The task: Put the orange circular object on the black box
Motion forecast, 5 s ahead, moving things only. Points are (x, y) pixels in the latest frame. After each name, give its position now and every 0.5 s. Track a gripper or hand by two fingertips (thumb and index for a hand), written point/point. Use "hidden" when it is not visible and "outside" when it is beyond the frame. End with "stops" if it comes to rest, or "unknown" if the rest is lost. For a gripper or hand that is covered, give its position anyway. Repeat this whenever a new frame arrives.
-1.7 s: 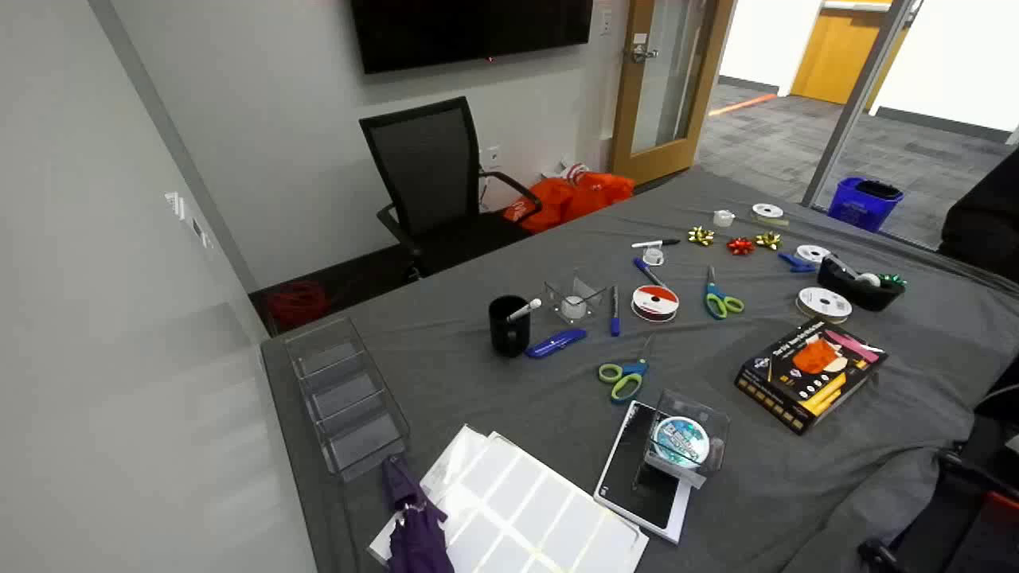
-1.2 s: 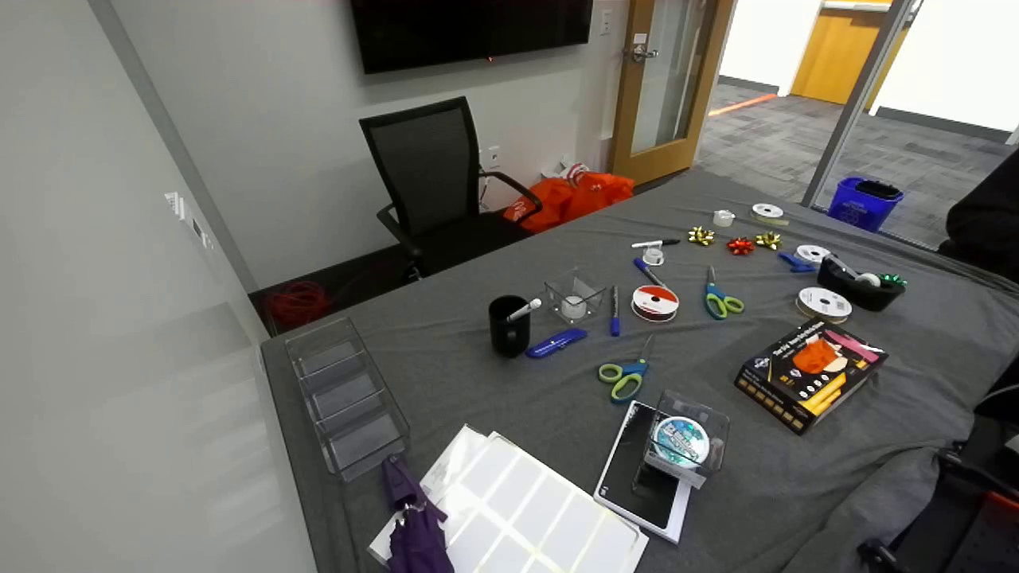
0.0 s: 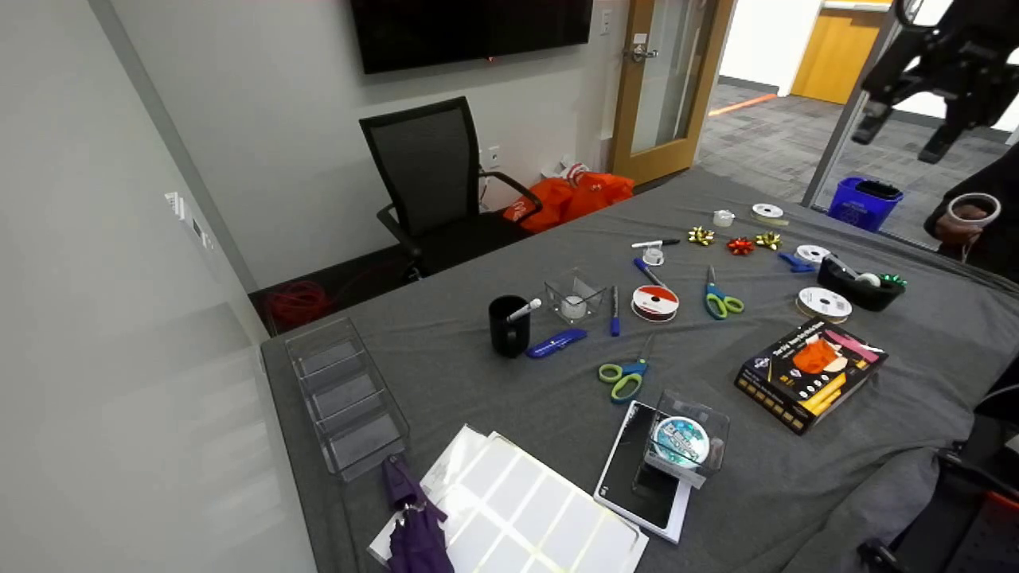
human hand: (960, 213)/(943, 228) outside outside outside (1006, 191)/(1013, 205) (1005, 176)/(1013, 191) (1003, 156)/(1013, 171) (988, 158)/(1002, 171) (984, 187)/(999, 200) (987, 212)/(1001, 226) (983, 210)/(998, 224)
gripper: (922, 156)/(862, 139) (818, 139)/(749, 119) (816, 138)/(747, 118) (790, 146)/(718, 131) (761, 167)/(689, 167) (710, 139)/(648, 158) (682, 123)/(630, 149) (674, 129)/(624, 153) (660, 164)/(617, 177) (655, 205)/(615, 213) (668, 235)/(628, 238)

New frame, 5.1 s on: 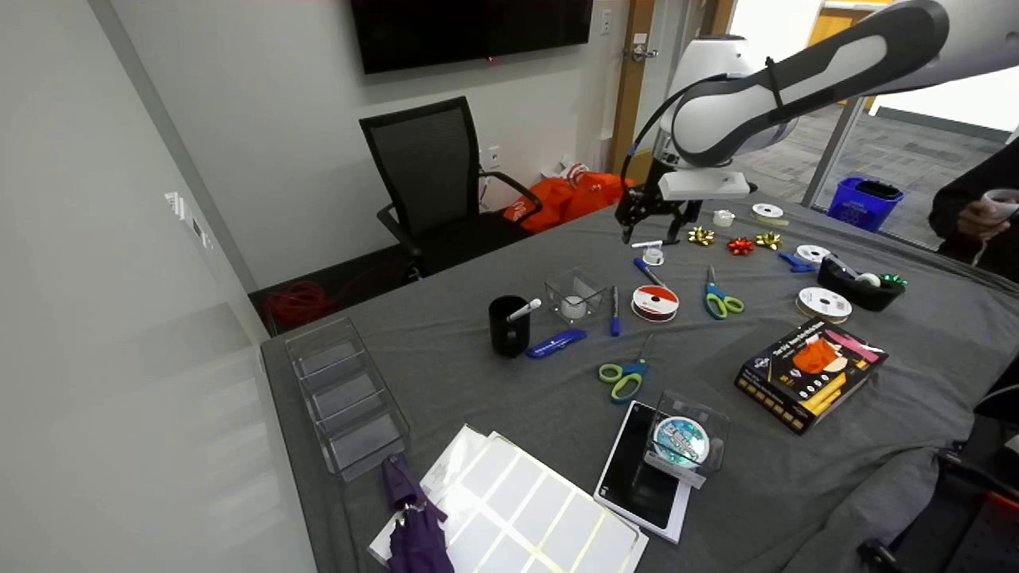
orange and white ribbon spool: (654, 302) (654, 302) (654, 302) (654, 302) (654, 302) (654, 302) (653, 303) (648, 303) (642, 304) (662, 303) (699, 301)
human hand: (981, 207)/(997, 221) (952, 186)/(940, 202) (955, 204)/(946, 220) (979, 216)/(980, 230) (1000, 225)/(1007, 238) (1008, 226)/(1013, 240) (1006, 223)/(1012, 238) (1010, 214)/(1013, 227) (1014, 204)/(1015, 217) outside outside
gripper: (669, 238)/(628, 240) (669, 242)/(628, 243) (678, 269)/(636, 268) (682, 279)/(641, 277) (692, 283)/(654, 281) (689, 300)/(655, 298) (679, 307)/(653, 304) (668, 304)/(660, 303) (663, 302)/(662, 302) (674, 295)/(673, 295) (709, 280)/(708, 280)

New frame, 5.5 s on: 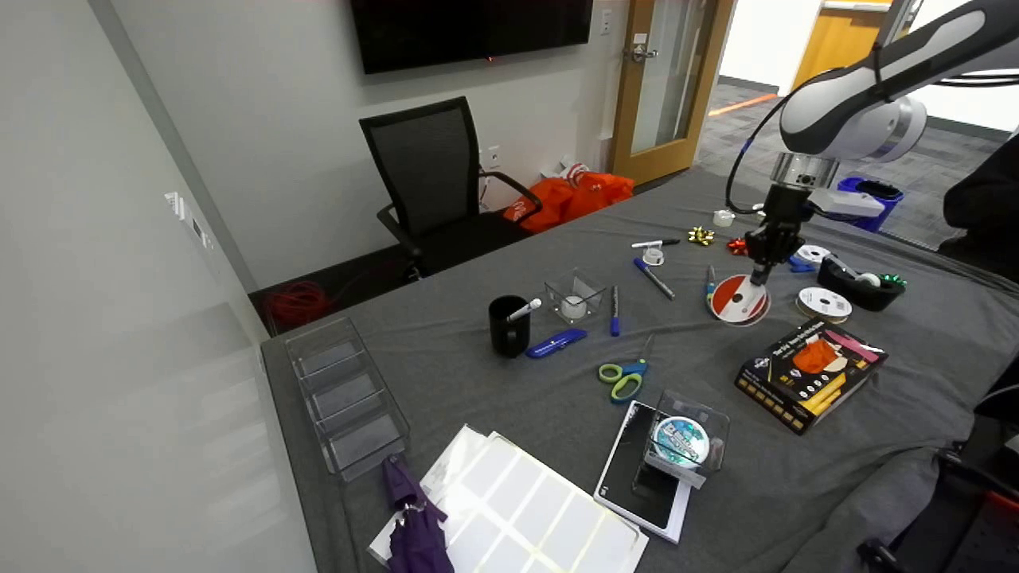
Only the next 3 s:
orange and white ribbon spool: (739, 299) (749, 300) (759, 301) (796, 312) (829, 323) (837, 331) (845, 338)
gripper: (759, 283)/(758, 283) (775, 289)/(774, 289) (778, 283)/(778, 283) (797, 286)/(797, 286) (848, 300)/(847, 300) (865, 302)/(862, 306) (851, 279)/(844, 293)

